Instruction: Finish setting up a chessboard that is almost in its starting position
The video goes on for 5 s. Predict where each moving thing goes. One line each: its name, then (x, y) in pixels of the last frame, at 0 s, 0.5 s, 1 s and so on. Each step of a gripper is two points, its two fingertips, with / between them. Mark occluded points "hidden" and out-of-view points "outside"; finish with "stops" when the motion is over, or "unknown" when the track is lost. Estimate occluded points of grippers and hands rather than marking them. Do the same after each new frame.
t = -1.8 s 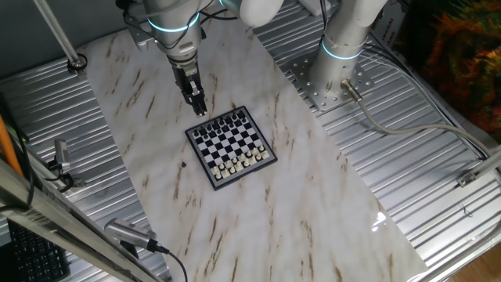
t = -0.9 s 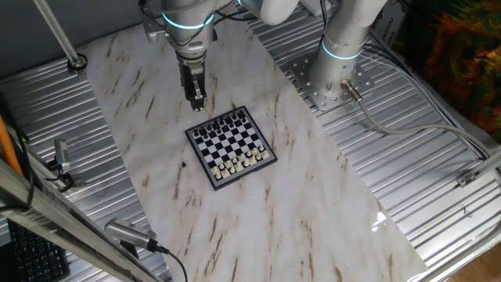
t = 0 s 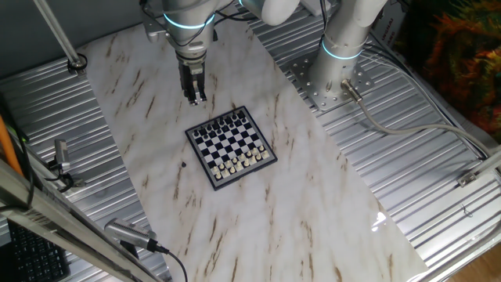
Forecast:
robot gripper: (191, 104)/(205, 100) (193, 104)/(207, 99) (192, 104)/(206, 99) (192, 104)/(206, 99) (186, 117)/(200, 112) (181, 130)/(194, 125) (181, 141)/(194, 136) (183, 151)/(196, 146) (182, 157)/(196, 152) (181, 160)/(194, 155) (180, 163)/(193, 158)

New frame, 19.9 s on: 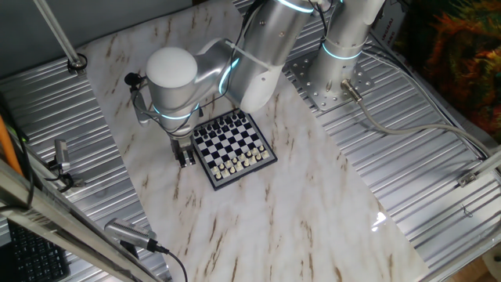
black chess pawn: (188, 164) (188, 162) (188, 161) (189, 159) (192, 156) (195, 153) (197, 149) (199, 145) (200, 142) (200, 139) (200, 138)
robot gripper: (184, 167)/(193, 164) (184, 165)/(193, 162) (184, 164)/(193, 161) (185, 162)/(194, 159) (188, 159)/(196, 156) (191, 156)/(199, 153) (193, 152)/(201, 148) (196, 147)/(204, 144) (196, 145)/(205, 141) (196, 142)/(205, 138) (196, 140)/(205, 137)

